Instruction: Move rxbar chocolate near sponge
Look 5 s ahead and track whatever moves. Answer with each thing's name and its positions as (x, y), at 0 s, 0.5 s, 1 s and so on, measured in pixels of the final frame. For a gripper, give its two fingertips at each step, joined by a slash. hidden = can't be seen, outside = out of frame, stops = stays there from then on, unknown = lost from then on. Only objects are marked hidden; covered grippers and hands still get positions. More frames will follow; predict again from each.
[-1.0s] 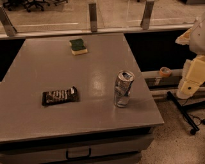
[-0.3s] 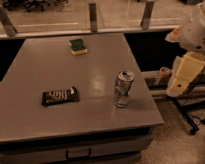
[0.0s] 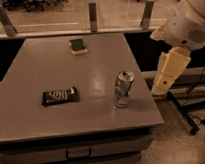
robot gripper: (157, 92)/(151, 37) (130, 95)/(127, 41) (111, 99)/(112, 44) (97, 101)/(100, 47) (82, 103)/(88, 50) (70, 107)/(75, 57) (67, 108)/(71, 61) (66, 109)/(70, 66) (66, 110)/(69, 73) (65, 105)/(66, 86) (64, 103)/(64, 90)

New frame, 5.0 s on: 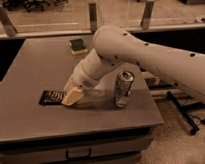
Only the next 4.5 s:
black rxbar chocolate bar: (58, 98) (62, 93) (74, 78) (84, 66) (88, 58) (91, 56) (93, 53) (93, 56) stops
robot gripper: (64, 103)/(64, 90) (67, 98)/(68, 85) (78, 84)/(79, 72) (89, 72)/(90, 61) (93, 64)/(94, 53) (95, 61)/(96, 51) (96, 58)/(97, 48) (95, 60)/(100, 43) (97, 66)/(108, 34) (102, 66)/(118, 31)

